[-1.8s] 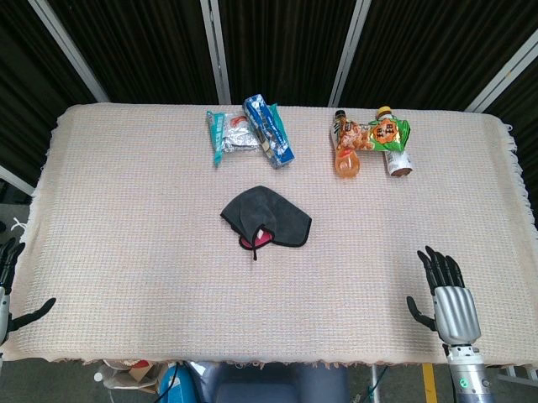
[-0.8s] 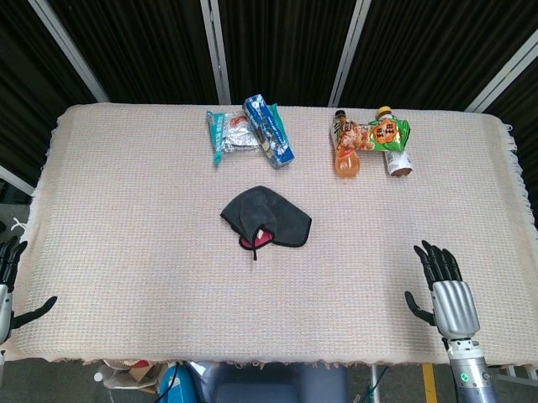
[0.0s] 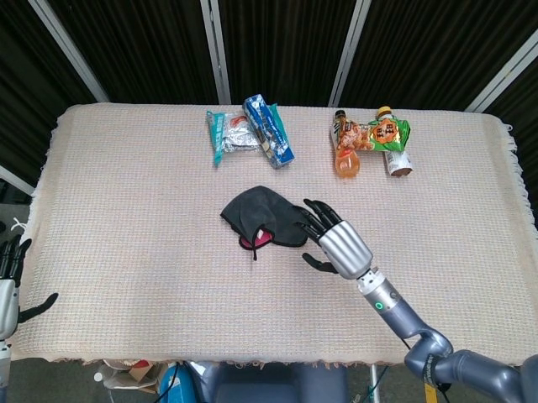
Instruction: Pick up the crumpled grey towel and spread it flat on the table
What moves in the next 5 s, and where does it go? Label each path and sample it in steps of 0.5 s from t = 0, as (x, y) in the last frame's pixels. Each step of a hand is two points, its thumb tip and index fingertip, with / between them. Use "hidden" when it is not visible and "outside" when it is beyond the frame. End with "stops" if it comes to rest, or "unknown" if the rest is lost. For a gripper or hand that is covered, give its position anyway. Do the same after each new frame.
grey towel with pink underside: (266, 217) (266, 217) (266, 217) (266, 217) (266, 217) (266, 217) (266, 217) (266, 217) (267, 218) (275, 213) (281, 190)
left robot hand: (57, 294)/(31, 239) (55, 294)/(29, 239) (58, 294)/(34, 239) (59, 293)/(34, 239) (60, 293)/(35, 240) (61, 294)/(36, 240) (63, 295)/(38, 240) (64, 295)/(40, 240) (68, 295)/(44, 241) (80, 291)/(60, 236) (106, 282)/(91, 227)
right robot hand: (303, 254)/(295, 223) (272, 256)/(260, 233) (259, 253)/(252, 238) (248, 245)/(245, 238) (247, 240)/(244, 233) (246, 236)/(243, 229) (245, 233)/(241, 227) (245, 229)/(241, 222) (259, 207)/(255, 199) (275, 177)/(272, 169) (284, 148)/(281, 140)

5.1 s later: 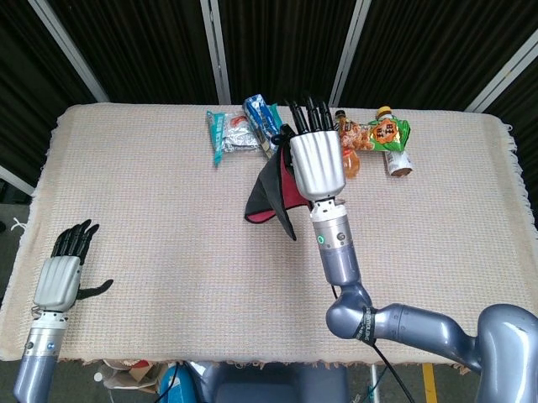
grey towel with pink underside: (282, 185) (296, 171) (319, 182) (324, 197) (301, 191) (293, 190) (276, 190) (269, 195) (263, 197) stops
left robot hand: (112, 280)/(98, 225) (125, 274)/(113, 218) (127, 274)/(114, 218) (129, 275)/(116, 219) (157, 257)/(145, 199) (212, 229)/(200, 169) (228, 219)/(218, 162) (233, 225)/(230, 181) (240, 230)/(238, 199) (243, 226)/(238, 206) (236, 225)/(234, 215)
right robot hand: (285, 143)/(282, 134) (300, 124)/(298, 116) (325, 134)/(323, 126) (336, 144)/(335, 136) (314, 146)/(313, 138) (301, 149)/(300, 140) (283, 149)/(282, 140) (277, 150)/(275, 142) (270, 152)/(269, 144) (266, 155)/(265, 147) (266, 158)/(265, 149)

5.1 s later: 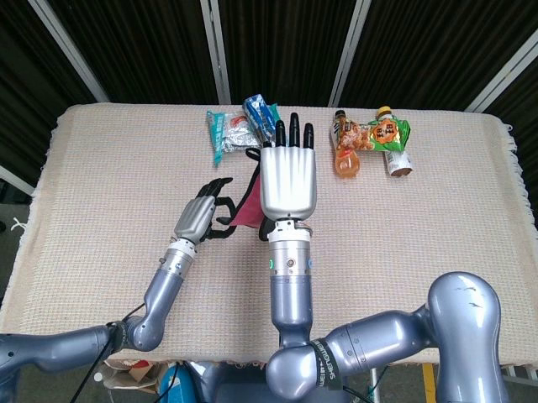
grey towel with pink underside: (262, 197) (272, 194) (269, 188) (273, 177) (279, 165) (280, 199) (272, 226) (268, 242) (268, 246) (267, 248) (267, 251)
left robot hand: (235, 225)/(233, 217) (217, 201)/(218, 188) (209, 179)/(209, 169) (216, 166)/(215, 157) (232, 154)/(231, 144) (239, 202)/(239, 193) (220, 247)/(219, 238) (210, 271)/(207, 263) (209, 280)/(206, 272) (209, 283)/(206, 275) (210, 287)/(207, 279)
right robot hand: (266, 158)/(266, 149) (302, 152)/(301, 143) (326, 154)/(326, 145) (335, 142)/(335, 134) (335, 129)/(335, 121) (332, 175)/(330, 168) (331, 224)/(326, 217) (335, 254)/(331, 247) (336, 264)/(331, 256) (331, 271)/(325, 264) (330, 276)/(324, 269)

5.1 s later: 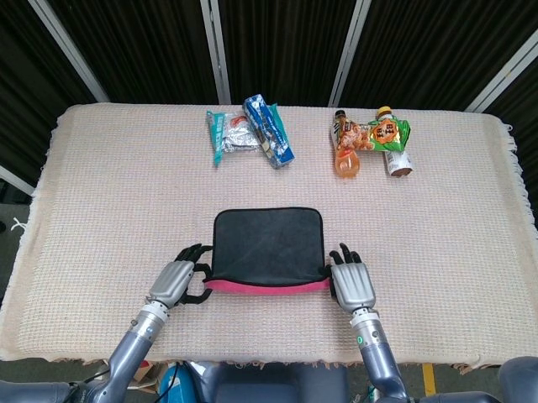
left robot hand: (210, 288)/(208, 280) (209, 302)/(210, 277) (200, 297)/(209, 250) (181, 279)/(186, 227) (152, 278)/(146, 216) (140, 280)/(130, 217) stops
right robot hand: (330, 277)/(324, 269) (330, 285)/(325, 258) (339, 288)/(333, 250) (348, 283)/(342, 244) (346, 294)/(338, 266) (335, 306)/(334, 284) (329, 308)/(328, 271) (326, 307)/(326, 278) (325, 305)/(327, 291) (330, 305)/(330, 291) (334, 306)/(333, 292)

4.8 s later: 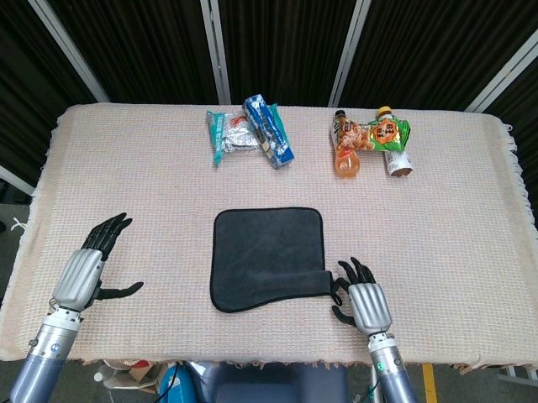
right robot hand: (334, 306)/(333, 292) (334, 306)/(334, 291) (333, 309)/(334, 291) (334, 305)/(333, 293) (335, 302)/(334, 294) (335, 300)/(335, 294) (335, 302)/(334, 296) (335, 307)/(334, 302) (340, 312)/(339, 307) (344, 317)/(343, 311) (344, 322)/(338, 284)

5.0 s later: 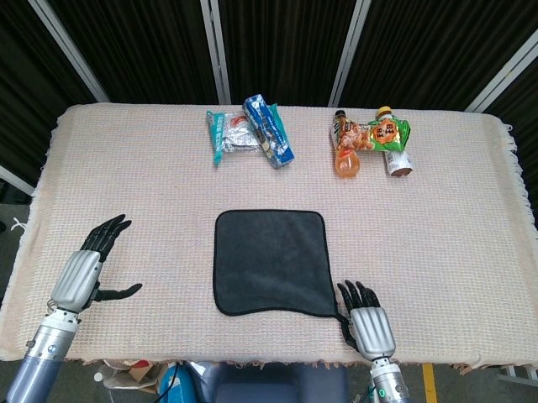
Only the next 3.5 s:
left robot hand: (141, 285)/(131, 221) (145, 285)/(144, 230) (165, 309)/(187, 278) (196, 332)/(220, 305) (213, 339)/(238, 314) (218, 344)/(244, 319) (208, 348)/(235, 324) (203, 351)/(231, 324)
right robot hand: (344, 322)/(338, 284) (355, 312)/(352, 272) (372, 299)/(375, 258) stops

